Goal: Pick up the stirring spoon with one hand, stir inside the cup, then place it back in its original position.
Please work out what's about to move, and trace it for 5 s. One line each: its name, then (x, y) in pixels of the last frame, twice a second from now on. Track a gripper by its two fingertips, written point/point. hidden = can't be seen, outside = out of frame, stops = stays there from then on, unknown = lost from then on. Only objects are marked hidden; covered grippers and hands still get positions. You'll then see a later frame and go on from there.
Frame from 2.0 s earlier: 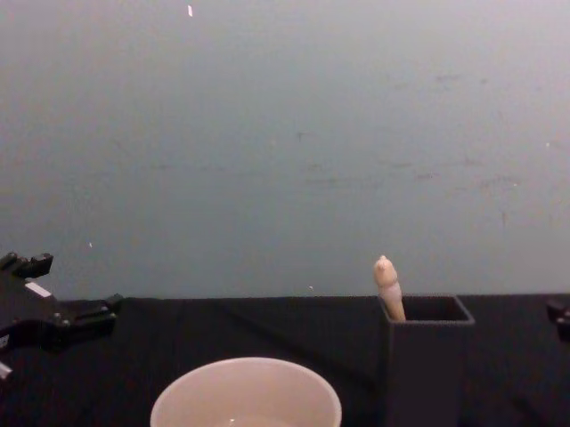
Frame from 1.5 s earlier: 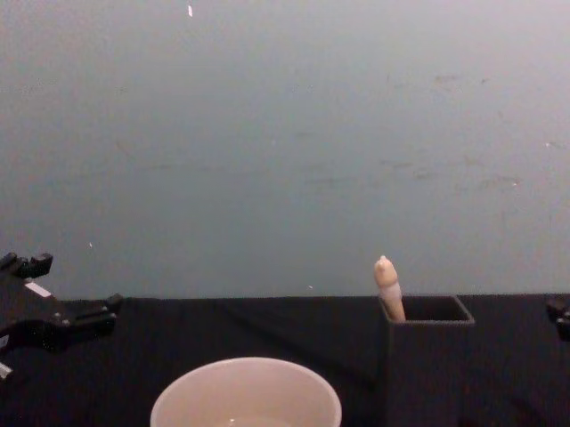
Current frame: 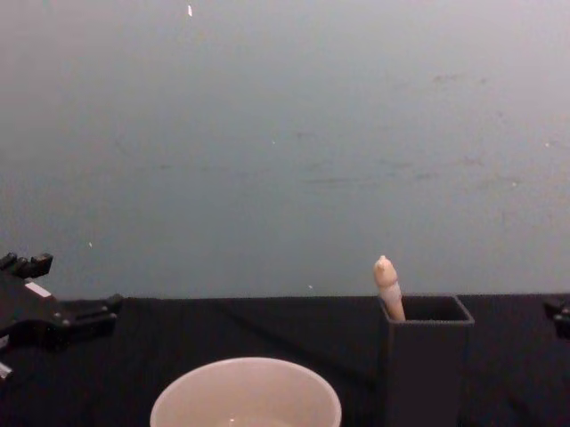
wooden-handled metal spoon: (403, 343) (403, 343) (403, 343) (403, 343) (403, 343) (403, 343) (403, 343) (404, 342) (405, 339) (414, 295) (424, 217)
robot's right gripper: (553, 306)/outside (513, 269)/outside (440, 272)/(497, 243) (379, 294)/(435, 266) (355, 298)/(412, 272) (352, 300)/(409, 271) (354, 297)/(406, 271) (367, 289)/(394, 276) (376, 286)/(389, 280) (389, 243)/(402, 238) (411, 145)/(425, 142)

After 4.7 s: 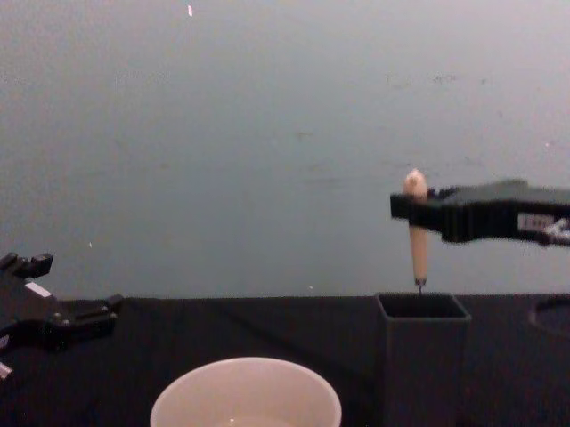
wooden-handled metal spoon: (419, 266) (427, 185) (362, 163) (292, 227) (267, 304) (260, 342) (260, 354) (273, 357) (287, 362) (258, 381) (260, 375)
robot's right gripper: (398, 203)/(412, 198) (414, 110)/(429, 108) (356, 81)/(371, 81) (276, 139)/(291, 137) (252, 222)/(268, 217) (248, 261)/(263, 256) (247, 274)/(263, 268) (261, 278)/(276, 272) (278, 280)/(293, 274) (251, 299)/(267, 291) (215, 295)/(232, 287)

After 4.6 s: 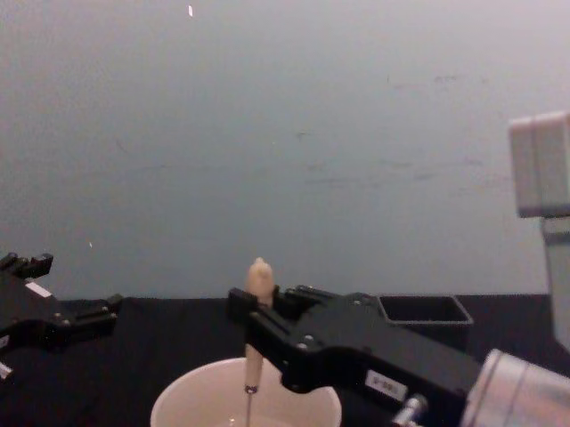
wooden-handled metal spoon: (252, 384) (262, 372) (273, 360) (270, 363) (249, 388) (232, 363) (259, 344) (271, 356) (260, 382) (245, 398) (218, 377)
robot's right gripper: (240, 299)/(256, 291) (214, 290)/(231, 282) (244, 280)/(260, 273) (272, 280)/(287, 273) (236, 303)/(253, 295) (209, 288)/(226, 280) (244, 273)/(260, 266) (279, 265)/(295, 258) (274, 303)/(289, 294) (229, 321)/(246, 311) (202, 299)/(218, 290)

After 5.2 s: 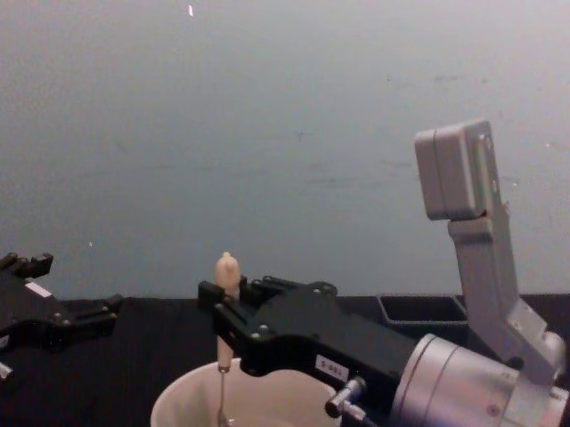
wooden-handled metal spoon: (224, 365) (247, 358) (281, 273) (353, 170) (420, 158) (444, 208) (439, 243) (434, 280) (426, 317) (425, 321) (412, 334)
robot's right gripper: (208, 292)/(224, 283) (234, 291)/(250, 283) (269, 207)/(285, 202) (355, 82)/(371, 81) (423, 77)/(438, 76) (445, 130)/(460, 127) (437, 169)/(452, 166) (427, 210)/(442, 206) (415, 250)/(431, 245) (413, 256)/(429, 250) (396, 258)/(441, 243)

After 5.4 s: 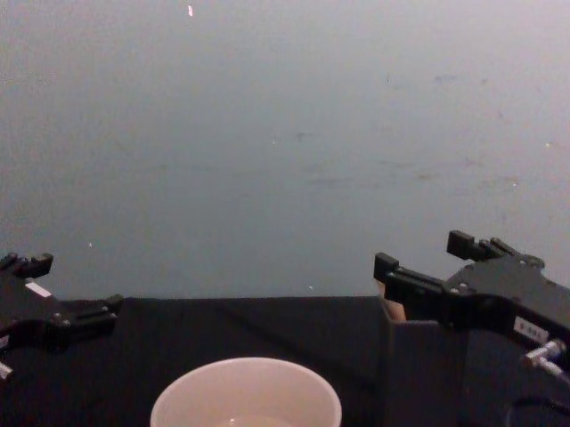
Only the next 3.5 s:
robot's right gripper: (384, 263)/(454, 239) (407, 200)/(479, 185) (476, 253)/(549, 235) (481, 341)/(552, 315) (480, 335)/(551, 309) stops

